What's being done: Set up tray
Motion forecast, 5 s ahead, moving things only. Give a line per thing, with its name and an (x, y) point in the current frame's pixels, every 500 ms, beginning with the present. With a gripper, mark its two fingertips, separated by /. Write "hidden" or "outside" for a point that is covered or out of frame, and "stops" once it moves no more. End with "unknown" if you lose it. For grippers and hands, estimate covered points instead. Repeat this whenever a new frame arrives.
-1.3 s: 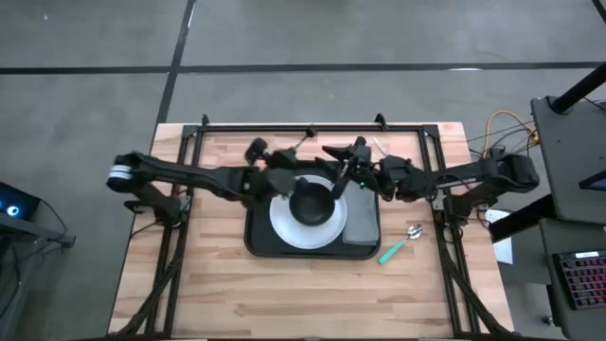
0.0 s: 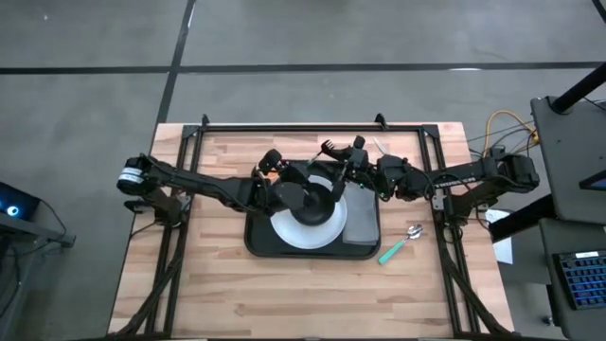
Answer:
fork with teal handle: (312, 162) (325, 163) (337, 165) (356, 170) (366, 188) (358, 198) (355, 202) (353, 206) (355, 210) (354, 214) (353, 216)
robot's left gripper: (307, 161)/(308, 162) (311, 163)/(312, 164) (309, 159)/(315, 166) (295, 148)/(307, 163) (288, 153)/(297, 170) (278, 149)/(287, 167) (278, 149)/(287, 167) (278, 149)/(287, 167) (278, 149)/(287, 167) (278, 149)/(287, 167) (281, 153)/(290, 171)
robot's right gripper: (316, 161)/(321, 150) (317, 158)/(320, 151) (322, 152)/(322, 152) (355, 166)/(355, 166) (366, 189)/(366, 189) (354, 195)/(354, 195) (352, 200)/(352, 200) (350, 200)/(350, 200) (352, 205)/(352, 205) stops

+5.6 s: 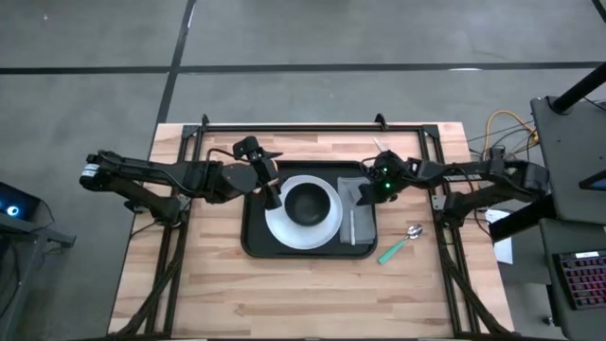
robot's right gripper: (357, 205)/(360, 204) (352, 209)/(352, 209) (349, 213)/(349, 213) (348, 216)/(348, 216) (350, 219)/(350, 219) (354, 216)/(354, 216) (354, 205)/(354, 205) (346, 195)/(346, 195) (352, 198)/(352, 198) (357, 198)/(357, 198) (363, 210)/(363, 210)

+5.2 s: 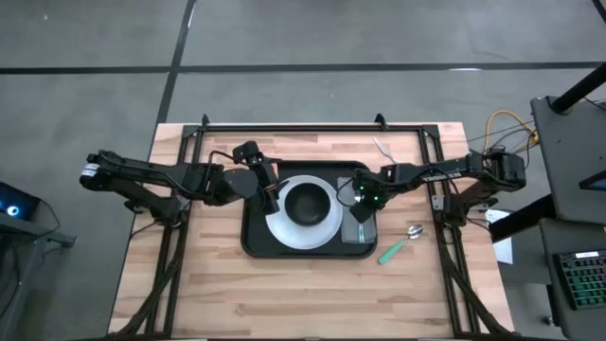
fork with teal handle: (359, 214) (357, 213) (355, 213) (351, 214) (347, 214) stops
robot's right gripper: (364, 210)/(364, 210) (359, 210)/(359, 210) (359, 208)/(359, 208) (351, 208)/(352, 208) (349, 207)/(349, 207) (348, 206)/(348, 206) (347, 206)/(347, 206) (344, 207)/(345, 207) (345, 208)/(345, 208) (352, 206)/(352, 205) (346, 209)/(346, 209)

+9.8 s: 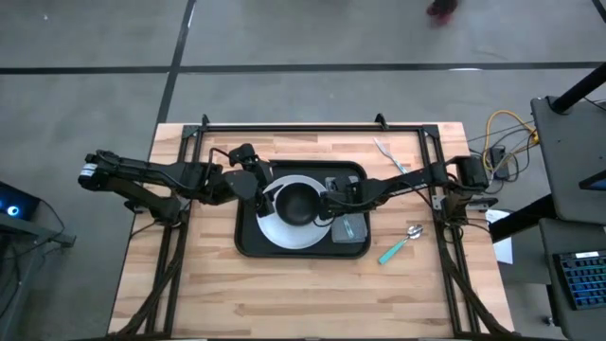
robot's right gripper: (337, 202)/(338, 202) (337, 202)/(337, 202) (335, 202)/(339, 201) (335, 196)/(339, 195) (372, 167)/(377, 163) (393, 149)/(399, 145) (398, 156)/(403, 152) (397, 164)/(402, 160) stops

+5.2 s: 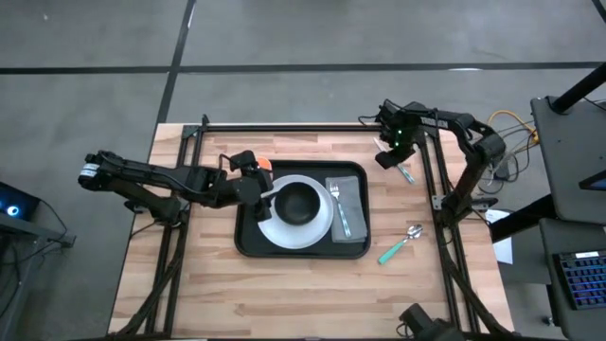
knife with teal handle: (393, 160) (393, 160) (393, 161) (389, 165) (377, 174) (367, 184) (358, 193) (350, 203) (347, 207) stops
robot's left gripper: (272, 171)/(278, 189) (272, 171)/(278, 189) (272, 171)/(278, 189) (270, 164)/(278, 181) (258, 146)/(271, 161) (249, 133)/(262, 146) (255, 141)/(265, 156) (252, 144)/(262, 159) stops
robot's right gripper: (394, 167)/(399, 164) (392, 164)/(396, 160) (393, 167)/(398, 164) (395, 167)/(395, 166) (383, 175)/(383, 175) (357, 204)/(357, 204) (343, 210)/(344, 210) stops

